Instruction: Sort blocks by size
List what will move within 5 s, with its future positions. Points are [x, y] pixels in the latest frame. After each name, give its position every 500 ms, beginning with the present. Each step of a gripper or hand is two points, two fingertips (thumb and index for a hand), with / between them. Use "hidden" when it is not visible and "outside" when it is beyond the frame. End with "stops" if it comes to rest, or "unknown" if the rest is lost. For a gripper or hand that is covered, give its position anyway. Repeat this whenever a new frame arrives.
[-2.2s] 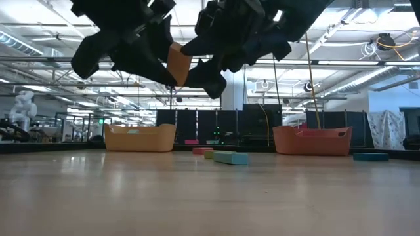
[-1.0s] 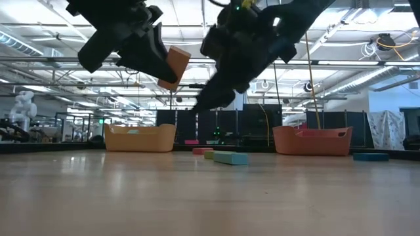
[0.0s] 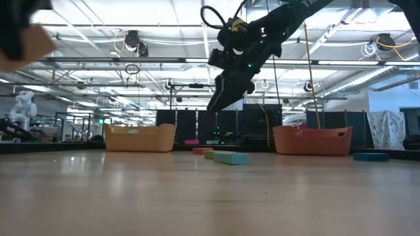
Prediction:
gray basket: hidden hidden hidden [264, 14] [184, 18] [149, 25] [155, 35] [177, 38] [208, 36] [240, 34] [249, 39]
human hand: outside outside outside outside outside [400, 12]/[363, 4] [400, 27]/[359, 4] [401, 31]/[334, 18] [403, 29]/[294, 41] [405, 26]/[254, 64] [403, 46]/[245, 98]
robot's left gripper: [24, 62]/[19, 61] outside outside outside outside outside outside outside outside outside outside
robot's right gripper: [211, 113]/[208, 110] [214, 124]/[208, 117] [214, 136]/[206, 128] [219, 150]/[209, 146] [216, 150]/[204, 145] [212, 150]/[200, 145] [214, 154]/[203, 150] [213, 154]/[203, 150] [218, 153]/[211, 151] [209, 138]/[205, 138] [208, 144]/[200, 142]

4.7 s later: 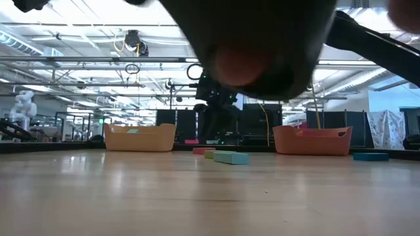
yellow block: [219, 155] [219, 155] [219, 155] [219, 155] [219, 155] [219, 155] [219, 155] [224, 152] [234, 152] [248, 153] [262, 154]
gray basket: [253, 33] [246, 43] [322, 29] [316, 16] hidden hidden hidden hidden hidden hidden hidden
human hand: [406, 25]/[238, 73] [402, 60]/[251, 115] [419, 66]/[410, 102] outside outside outside outside outside outside outside outside
robot's left gripper: outside outside outside [61, 48]/[51, 31] [171, 78]/[167, 77] [210, 104]/[205, 107] [214, 136]/[206, 140] [220, 153]/[211, 158] [218, 151]/[210, 157] [220, 145]/[217, 151] [217, 149]/[213, 153]
robot's right gripper: [207, 139]/[201, 138] [211, 146]/[204, 144] [219, 146]/[219, 146] [220, 121]/[220, 121] [234, 116]/[234, 116] [245, 89]/[245, 89] [261, 96]/[261, 96] [259, 109]/[259, 109] [282, 126]/[282, 126] [281, 127]/[283, 126] [267, 149]/[276, 147]

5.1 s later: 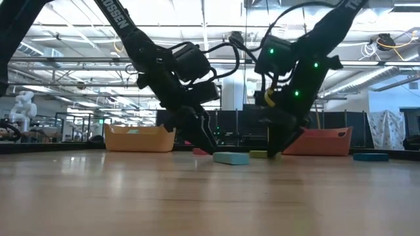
yellow block: [265, 155] [261, 146] [257, 131] [252, 121] [247, 113] [238, 95] [204, 71] [147, 72] [64, 66] hidden hidden
robot's left gripper: [216, 150]/[213, 153] [224, 143]/[222, 146] [242, 130]/[236, 138] [248, 113]/[242, 129] [246, 110]/[243, 117] [239, 103]/[238, 107] [210, 72]/[210, 73] [147, 84]/[145, 84] [72, 77]/[69, 75] outside outside
robot's right gripper: [269, 157]/[277, 154] [270, 156]/[273, 154] [267, 132]/[268, 135] [262, 122]/[263, 127] [253, 109]/[253, 116] [262, 106]/[265, 123] [307, 96]/[312, 102] [328, 121]/[331, 120] [343, 130]/[346, 126] [347, 131]/[349, 126] [289, 111]/[298, 117]

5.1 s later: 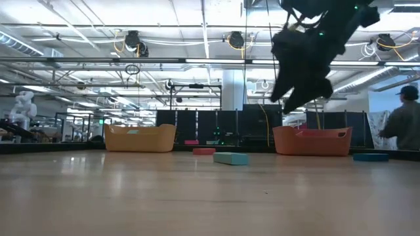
light blue block: [231, 158] [231, 158] [234, 155] [232, 158] [201, 128] [174, 92] [148, 55] [133, 36] [134, 41] [130, 46] [102, 51]
robot's left gripper: outside outside outside [28, 71]/[15, 71] [105, 38]/[96, 38] [118, 38]/[107, 43] [130, 34]/[103, 48] [144, 35]/[126, 45] [135, 38]/[127, 42] [135, 45]/[129, 48] [136, 47]/[131, 50]
robot's right gripper: [273, 104]/[285, 114] [237, 139]/[256, 152] [222, 162]/[244, 163] [233, 162]/[241, 162] [203, 131]/[210, 135] [148, 56]/[153, 73] [138, 33]/[142, 52] [136, 28]/[140, 47] [137, 31]/[141, 50] [155, 54]/[161, 75] [183, 46]/[187, 79]

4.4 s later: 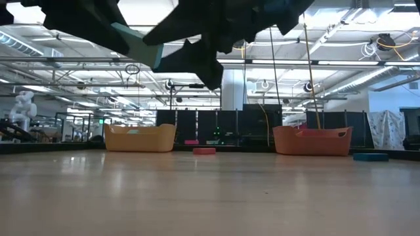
light blue block: [136, 45] [108, 50] [80, 55] [52, 60] hidden hidden hidden hidden hidden hidden hidden
dark blue block: [371, 157] [371, 157] [371, 157] [371, 157] [371, 157] [371, 157] [371, 157] [363, 157] [345, 157] [326, 157] [326, 157]
robot's left gripper: [134, 45]/[128, 48] [136, 46]/[131, 49] [135, 31]/[131, 33] [53, 65]/[46, 64] outside outside outside outside outside outside outside
robot's right gripper: [149, 52]/[155, 73] [177, 42]/[180, 75] [215, 72]/[220, 92] [285, 119]/[291, 121] [321, 152]/[327, 146] [341, 161]/[346, 152] [349, 130]/[362, 124] [375, 155]/[389, 149] [335, 150]/[351, 153] [328, 135]/[329, 136] [338, 153]/[328, 149]

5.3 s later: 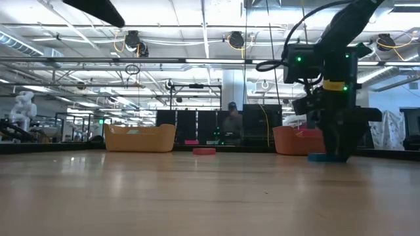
dark blue block: [326, 157] [320, 156] [289, 142] [262, 109] [256, 93] [249, 85] [247, 81] [246, 80] [241, 75] hidden hidden
robot's left gripper: [123, 24]/[123, 26] [140, 50]/[140, 53] [164, 59]/[161, 64] [184, 64]/[176, 70] [219, 64]/[210, 81] [234, 56]/[223, 76] [253, 63]/[244, 79] [247, 80]/[244, 86] [233, 72]/[232, 74] [159, 39]/[157, 38] [18, 4]/outside
robot's right gripper: [344, 167]/[332, 161] [341, 167]/[338, 165] [303, 151]/[302, 152] [272, 116]/[271, 123] [269, 102]/[267, 111] [260, 94]/[258, 103] [256, 90]/[254, 99] [258, 90]/[255, 99] [263, 90]/[252, 104] [252, 120]/[249, 121] [227, 123]/[224, 121]

